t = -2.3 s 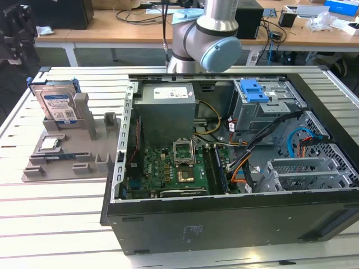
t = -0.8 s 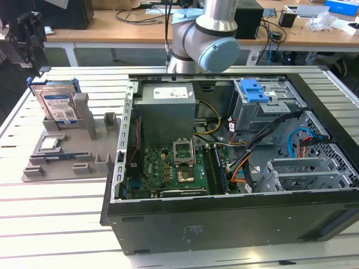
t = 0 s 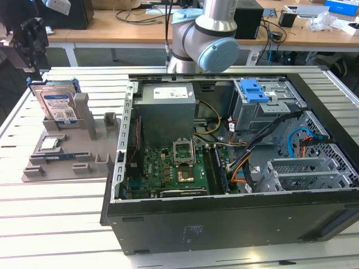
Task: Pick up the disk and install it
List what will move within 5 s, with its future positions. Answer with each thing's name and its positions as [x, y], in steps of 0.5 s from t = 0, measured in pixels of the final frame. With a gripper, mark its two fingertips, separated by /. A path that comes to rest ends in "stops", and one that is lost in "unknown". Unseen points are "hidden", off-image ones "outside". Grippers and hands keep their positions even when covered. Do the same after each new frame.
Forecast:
black robot gripper: [36, 78]/[45, 68] [37, 81]/[46, 69] [38, 82]/[47, 71] [39, 84]/[48, 72] [40, 85]/[49, 73] [40, 86]/[49, 74] [40, 87]/[48, 76] [40, 89]/[49, 78] [42, 93]/[50, 82] [44, 96]/[51, 85] [45, 98]/[52, 87]

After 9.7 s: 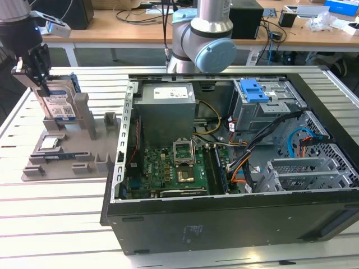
hard disk in blue caddy: [57, 100] [55, 96] [54, 92] [53, 89] [51, 85] [50, 81] [48, 77] [47, 73] [46, 70] [44, 66] [43, 63]
black robot gripper: [44, 95]/[48, 87] [42, 91]/[46, 83] [40, 87]/[44, 78] [38, 82]/[43, 74] [35, 78]/[40, 70] [33, 74]/[38, 65] [31, 69]/[36, 61] [28, 65]/[34, 56] [26, 61]/[32, 53] [25, 58]/[30, 49] [23, 54]/[28, 45]

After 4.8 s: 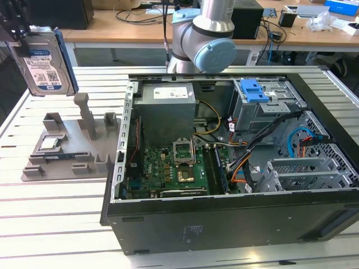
hard disk in blue caddy: [43, 64] [42, 61] [40, 57] [39, 53] [37, 49] [36, 45] [34, 41] [33, 37] [31, 33] [30, 29] [29, 25]
black robot gripper: [24, 55]/[29, 47] [21, 51]/[27, 43] [19, 47]/[25, 39] [17, 43]/[23, 34] [14, 38]/[21, 30] [12, 34]/[19, 26] [10, 29]/[16, 21] [8, 25]/[14, 17] [5, 20]/[12, 12] [3, 16]/[10, 8] [1, 12]/[8, 5]

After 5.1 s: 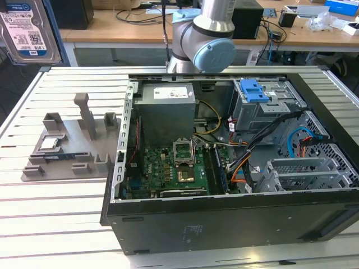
hard disk in blue caddy: [29, 25] [27, 21] [26, 18] [24, 14] [24, 11] [23, 8] [23, 6] [24, 4] [27, 5] [31, 6] [36, 7]

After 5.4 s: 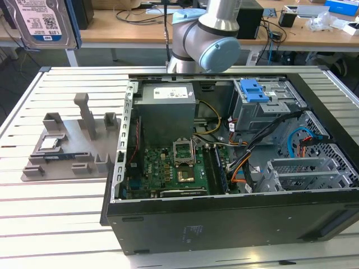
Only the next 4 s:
hard disk in blue caddy: [42, 7] [54, 8] [63, 8] [74, 8] [84, 8] [94, 8] [106, 8] [119, 8] [131, 8]

